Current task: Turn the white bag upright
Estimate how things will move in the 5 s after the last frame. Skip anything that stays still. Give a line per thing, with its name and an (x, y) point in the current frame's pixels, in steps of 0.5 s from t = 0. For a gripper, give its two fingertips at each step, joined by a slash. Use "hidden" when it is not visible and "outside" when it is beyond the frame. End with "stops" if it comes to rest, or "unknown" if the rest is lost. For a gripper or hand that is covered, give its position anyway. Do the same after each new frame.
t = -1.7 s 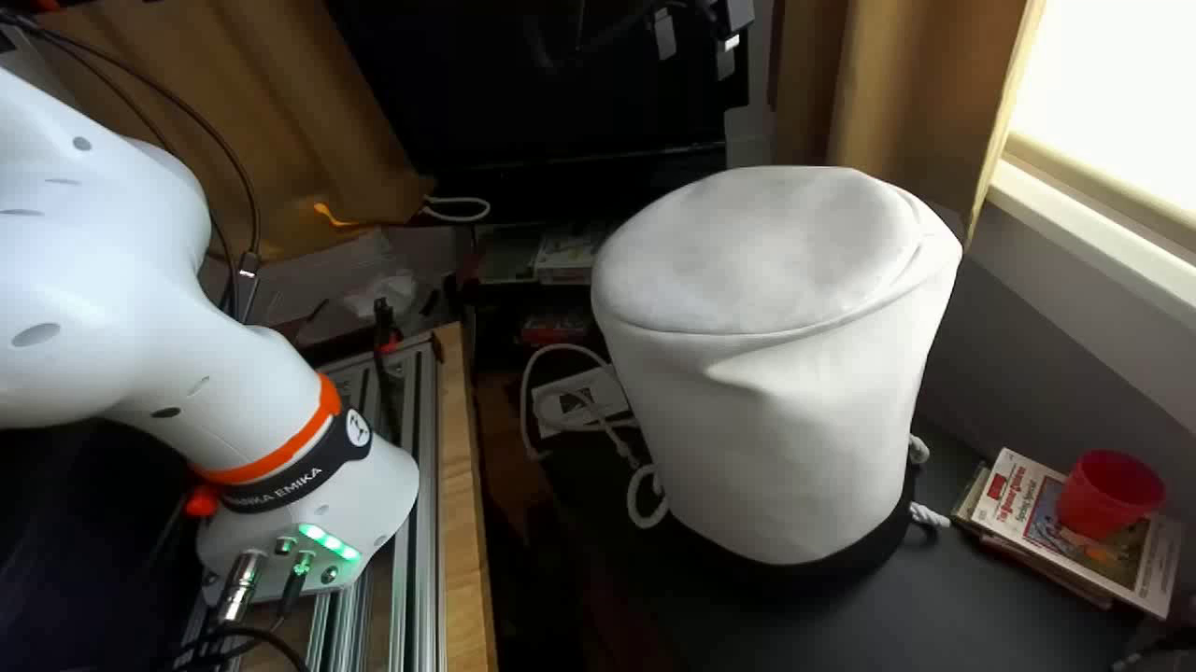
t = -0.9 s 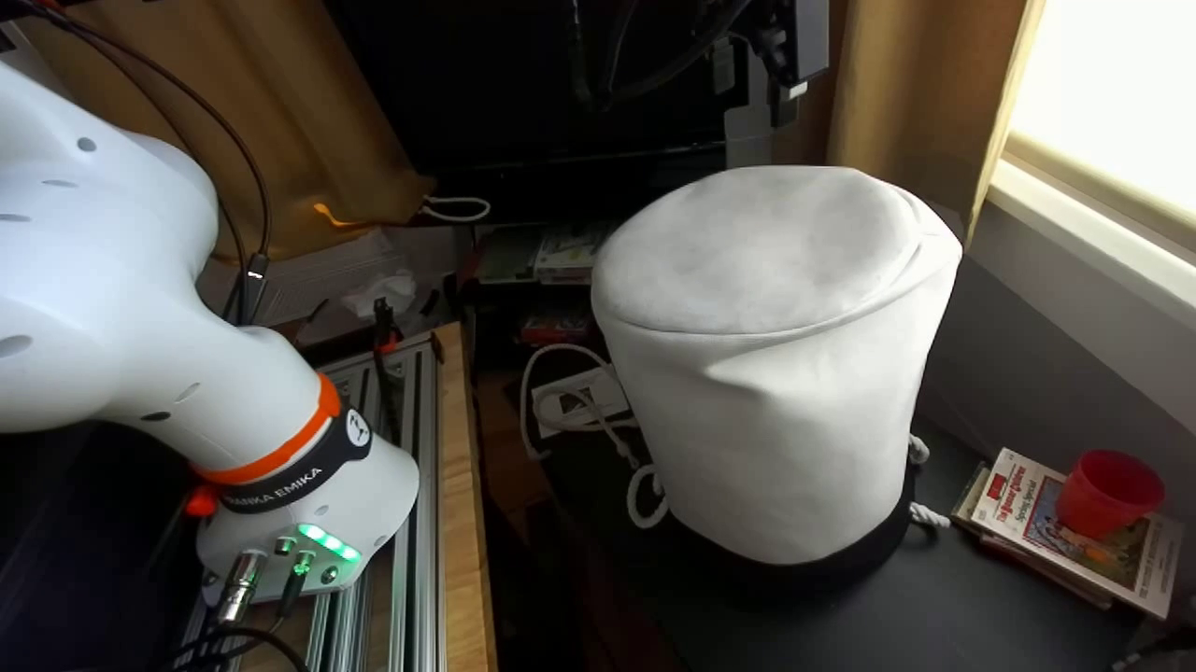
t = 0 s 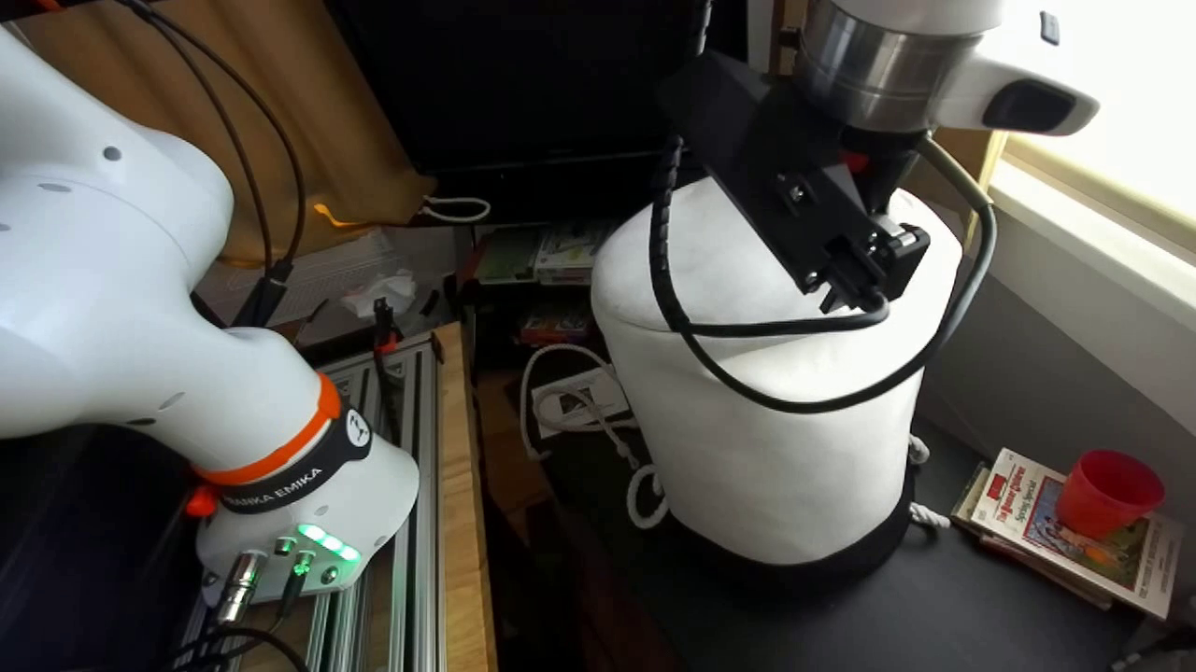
white fabric bag with rope handles: (775, 373) (775, 373) (775, 373) (795, 379) (806, 397) (819, 418) (861, 467) (844, 459) (827, 451) (810, 444) (794, 444)
gripper: (831, 306)/(767, 230) (837, 347)/(781, 270) (842, 346)/(803, 275) (853, 328)/(839, 299) (860, 312)/(855, 304) (871, 301)/(865, 294) (879, 272)/(872, 267) (805, 262)/(801, 259) (776, 266)/(763, 252) (771, 270)/(745, 234) (779, 259)/(744, 217)

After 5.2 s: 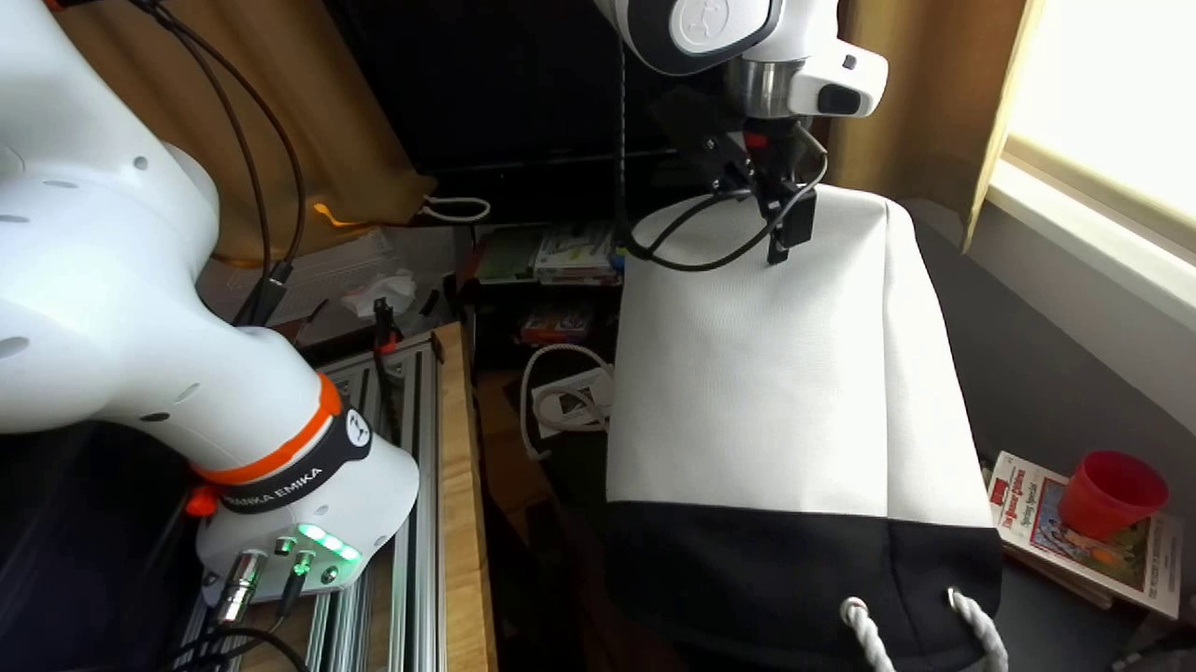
white fabric bag with rope handles: (798, 444) (803, 438) (792, 426) (779, 411) (766, 396) (759, 386) stops
gripper: (778, 259)/(741, 218) (772, 252)/(730, 209) (754, 249)/(716, 200) (756, 240)/(721, 186) (760, 238)/(725, 183) (782, 273)/(741, 212) (779, 366)/(740, 280) (741, 454)/(714, 360) (734, 486)/(714, 392) (741, 483)/(724, 392) (767, 487)/(748, 402)

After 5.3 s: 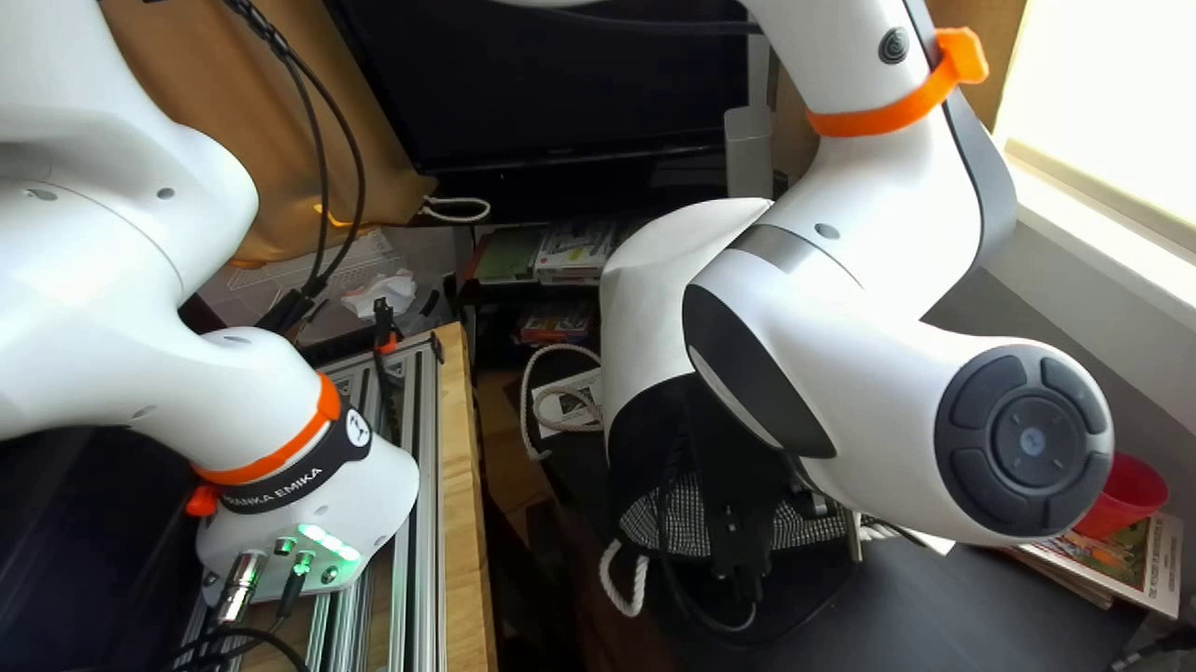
white fabric bag with rope handles: (764, 383) (776, 388) (787, 394) (812, 408) (864, 438) (881, 453) (872, 450) (879, 442) (886, 434) (876, 418) (849, 391)
gripper: (776, 465)/(763, 406) (783, 420)/(780, 409) (784, 384)/(782, 380) (798, 347)/(796, 343) (822, 309)/(821, 306) (811, 285)/(809, 282) (795, 265)/(793, 263) (799, 267)/(796, 265) (787, 242)/(785, 242) (756, 248)/(754, 248) (766, 235)/(759, 235)

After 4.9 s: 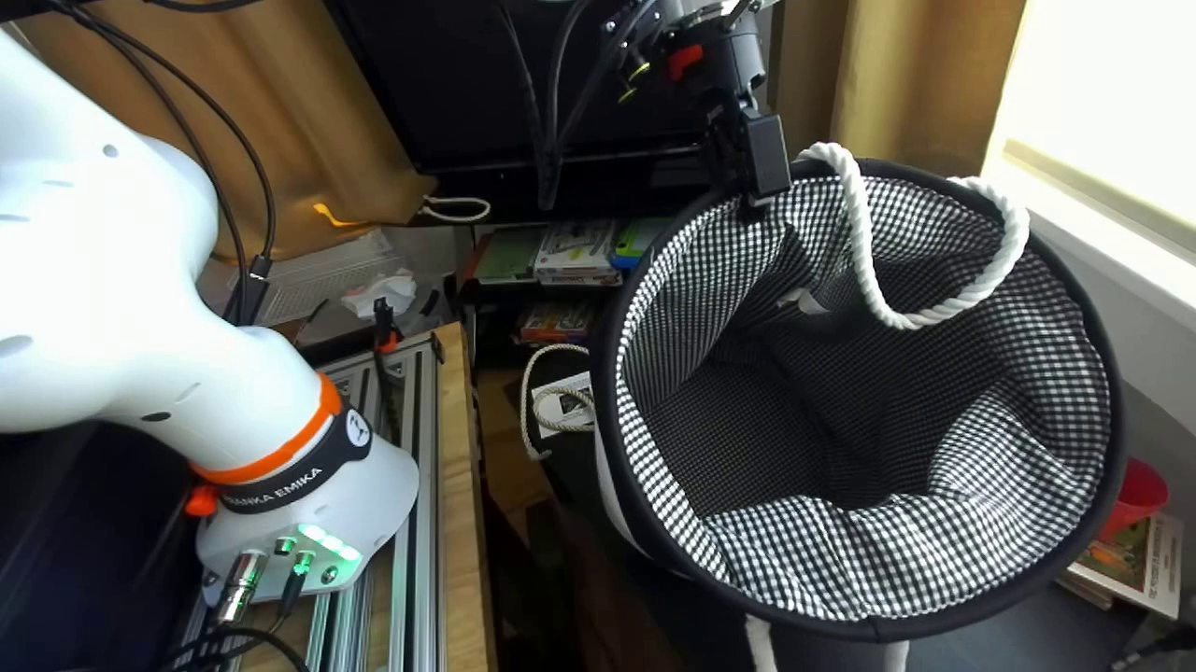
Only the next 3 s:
white fabric bag with rope handles: (852, 396) (831, 363) (812, 348) (800, 343) (793, 345) stops
gripper: (762, 239)/(757, 239) (786, 215)/(760, 208) (793, 187)/(760, 164) (817, 114)/(781, 89) (817, 33)/(780, 14) outside unknown

